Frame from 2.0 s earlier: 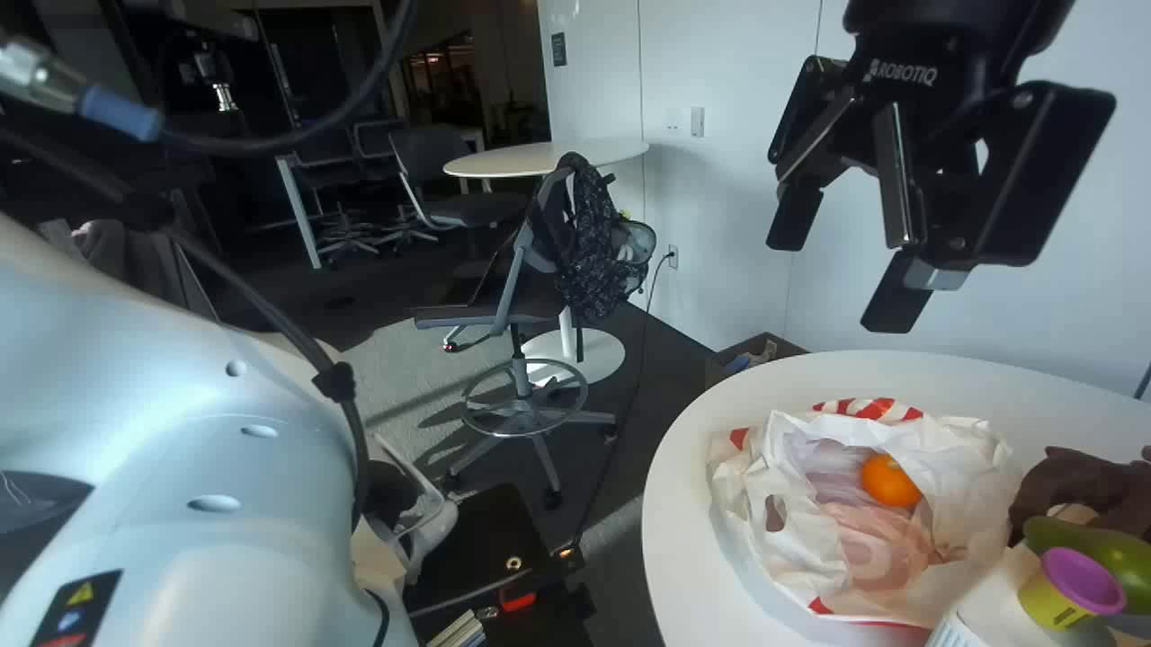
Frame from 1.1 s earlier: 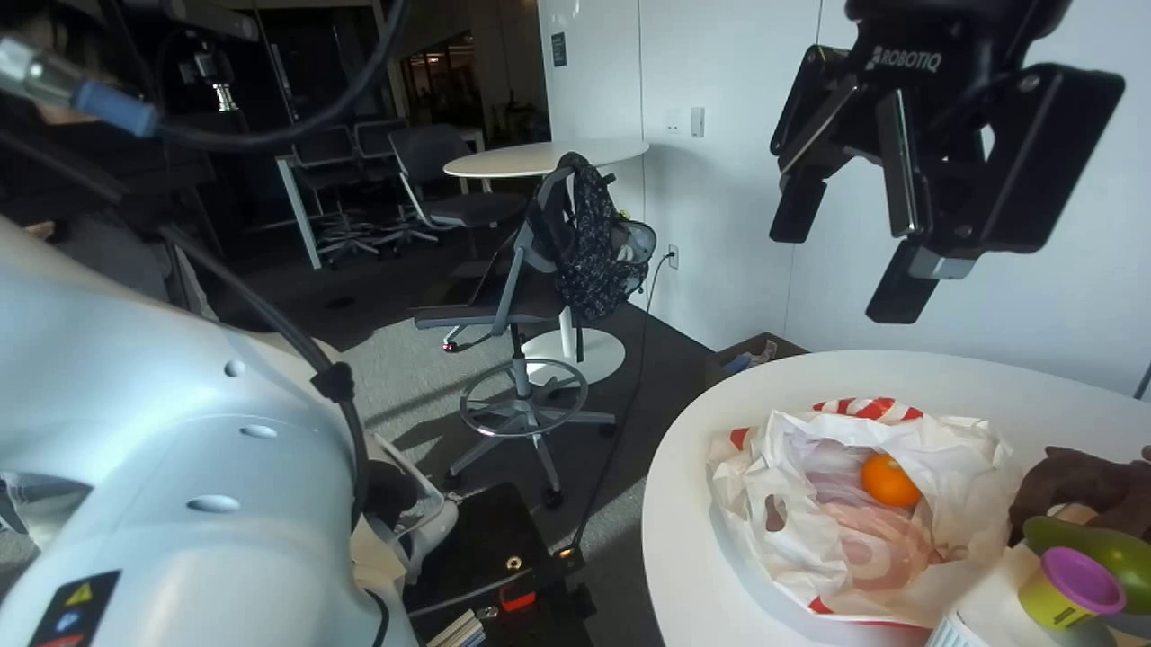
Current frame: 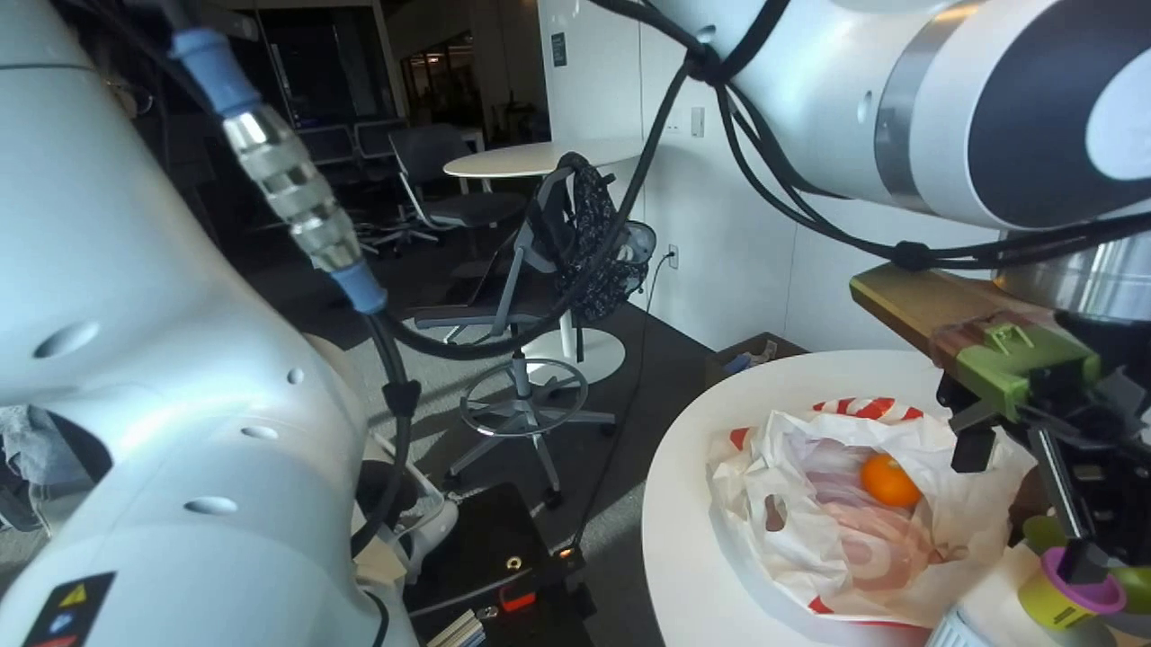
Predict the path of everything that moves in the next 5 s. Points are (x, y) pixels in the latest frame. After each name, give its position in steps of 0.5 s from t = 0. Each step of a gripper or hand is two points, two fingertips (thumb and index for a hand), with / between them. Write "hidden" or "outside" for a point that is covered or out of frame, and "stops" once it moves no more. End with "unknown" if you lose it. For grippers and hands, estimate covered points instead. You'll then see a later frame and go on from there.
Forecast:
green apple: hidden hidden hidden hidden hidden (1127, 579) (879, 471) (806, 471) (870, 474) (893, 556) (883, 552)
gripper: (1075, 572)/(969, 473) outside/(1072, 581) outside/(1086, 613) outside/(1097, 629) outside/(1126, 641) outside/(1110, 542) (895, 485)/(840, 451) (813, 482)/(768, 459) (884, 487)/(828, 468) (927, 485)/(862, 443) (1123, 510)/(1035, 441)

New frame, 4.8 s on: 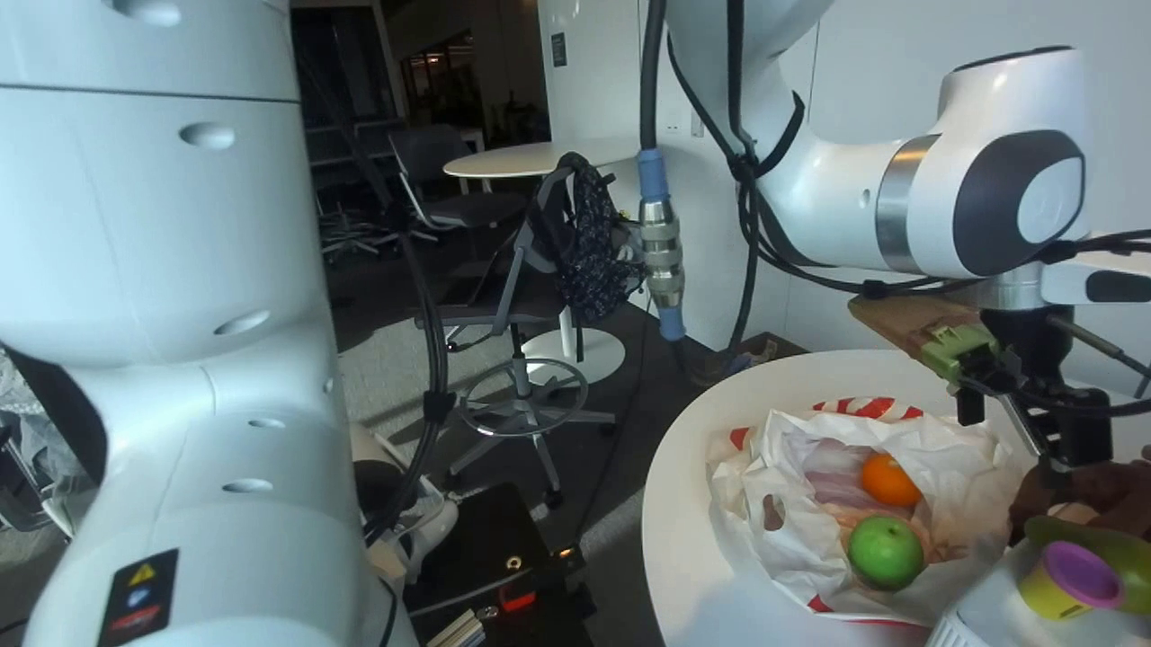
yellow tub with purple lid: (1068, 584) (1068, 584) (1068, 584) (1064, 585) (1000, 538) (893, 468) (806, 450) (802, 474) (837, 513) stops
gripper: (1046, 481)/(968, 425) (1098, 557)/(1020, 480) (1039, 590)/(982, 512) (1089, 628)/(1020, 546) (1091, 618)/(1050, 574) (901, 489)/(871, 458) (790, 462)/(764, 439) (821, 487)/(791, 470) (870, 501)/(817, 470) (1026, 460)/(946, 408) (1071, 469)/(986, 409)

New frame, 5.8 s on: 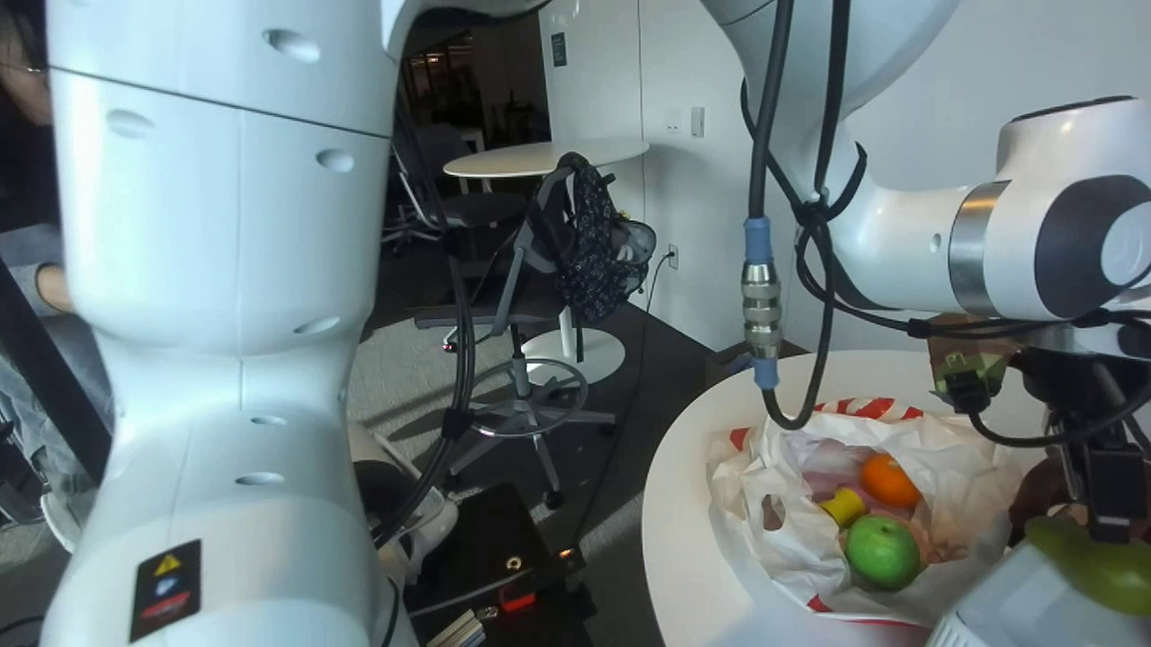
green pear: (1101, 563) (1101, 563) (1101, 562) (1096, 551) (997, 485) (889, 497) (863, 495) (897, 525) stops
human hand: outside outside (116, 339)/(125, 366) (76, 284)/(84, 313) outside outside outside (142, 279)/(152, 298) outside outside outside
gripper: (1110, 536)/(1076, 471) (1078, 552)/(1062, 495) (1127, 609)/(1115, 542) (1141, 604)/(1134, 550) (1038, 521)/(1020, 475) (918, 539)/(888, 498) (893, 507)/(860, 469) (977, 490)/(930, 436) (1089, 480)/(1035, 419) (1080, 492)/(1026, 434) (1100, 518)/(1050, 465)

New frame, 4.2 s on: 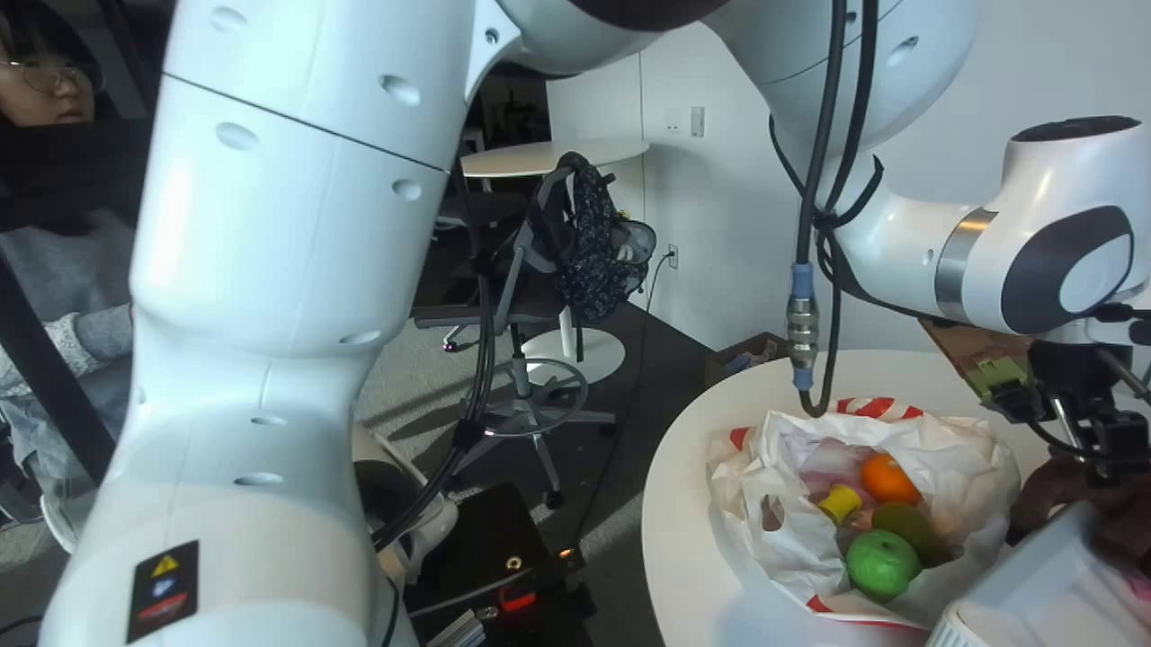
brown plush animal: (1090, 496) (1090, 496) (1093, 486) (1097, 475) (1093, 457) (1049, 394) (948, 421) (875, 457) (850, 481) (830, 471) (833, 495)
yellow tub with red lid: hidden hidden hidden hidden (1146, 528) (1121, 510) (1136, 500) (1146, 494) stops
gripper: (1101, 482)/(1044, 422) (1089, 507)/(1035, 449) (1100, 508)/(1061, 468) (1106, 484)/(1095, 473) (1107, 435)/(1098, 427) (1010, 370)/(1003, 361) (900, 378)/(893, 368) (847, 431)/(840, 422) (817, 459)/(810, 451) (812, 435)/(805, 428) (819, 482)/(812, 474)

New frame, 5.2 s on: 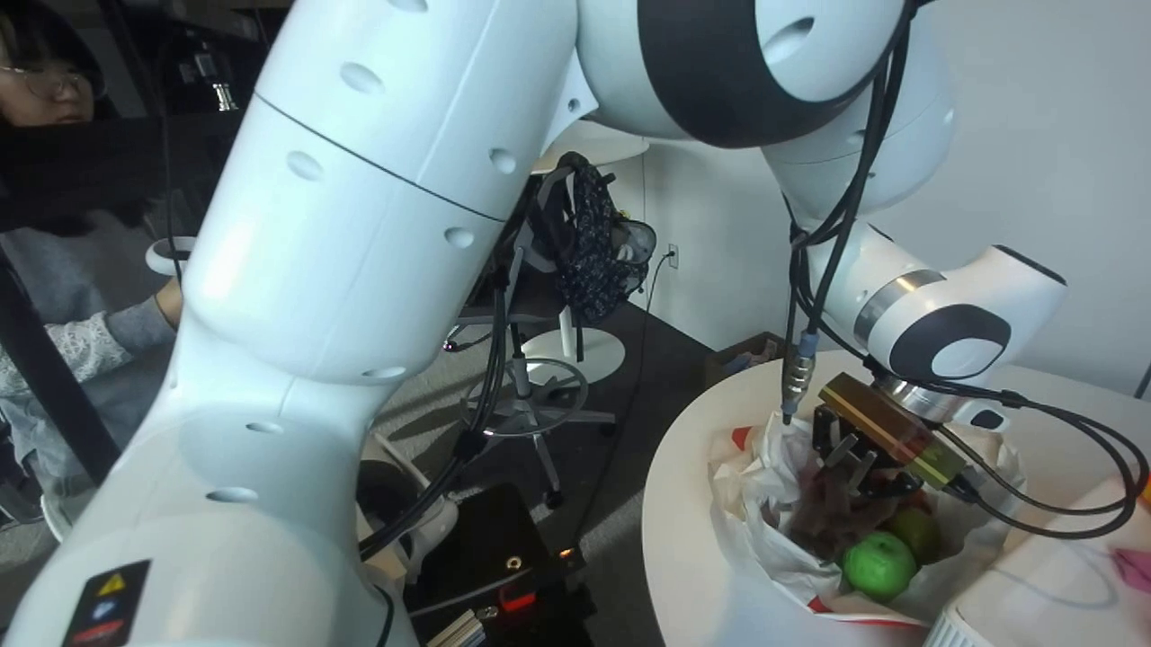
yellow tub with red lid: (1147, 494) (1147, 494) (1147, 494) (1147, 494) (1147, 494) (1147, 494) (1147, 494) (1119, 485) (1058, 466) (996, 451) (914, 509)
human hand: (183, 275)/(191, 293) (104, 214)/(124, 225) outside outside outside outside outside (165, 340)/(174, 358) outside outside outside
gripper: (834, 498)/(818, 483) (915, 440)/(859, 399) (1032, 394)/(953, 343) (1139, 447)/(1054, 389) outside/(1132, 421) outside/(1142, 448) outside outside outside/(1147, 433) (1032, 478)/(990, 443) (945, 531)/(909, 497)

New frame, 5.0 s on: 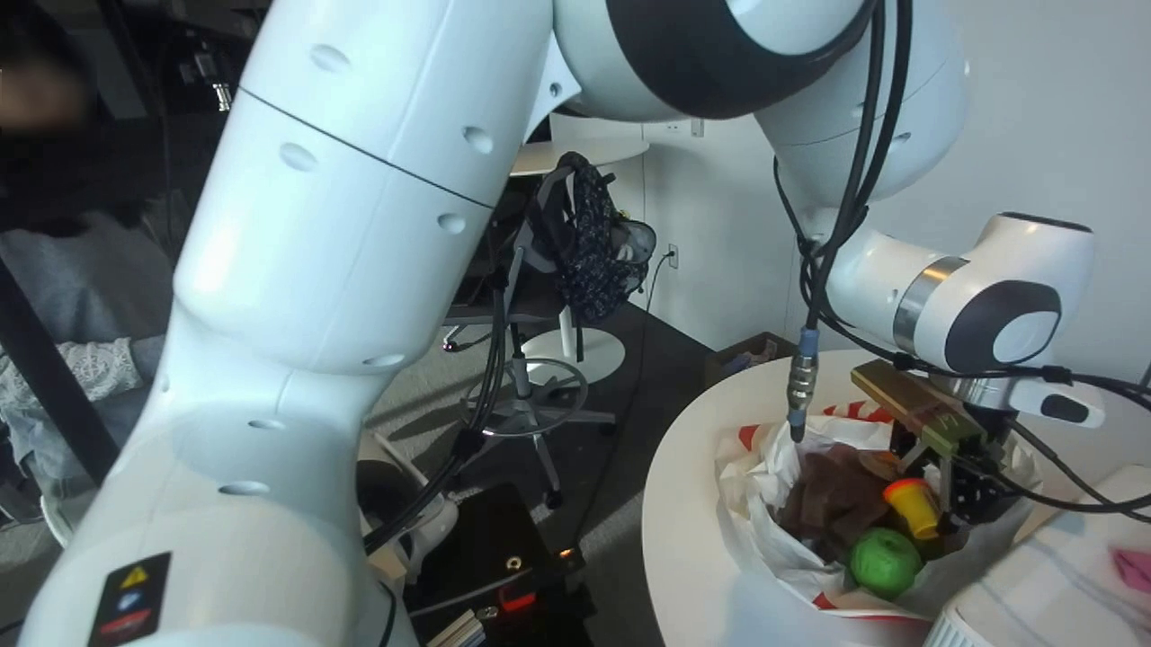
yellow tub with red lid: (914, 509) (919, 531) (944, 577) stops
human hand: outside (170, 278)/(182, 296) (97, 275)/(113, 291) (84, 325)/(77, 348) (64, 345)/(56, 374) (43, 380)/(50, 413) (50, 388)/(57, 419) (22, 350)/(29, 377) outside (29, 232)/(40, 246) outside
gripper: (945, 531)/(909, 497) (959, 535)/(902, 488) (1097, 456)/(1016, 404) outside outside outside outside outside outside outside (974, 391)/(968, 383)

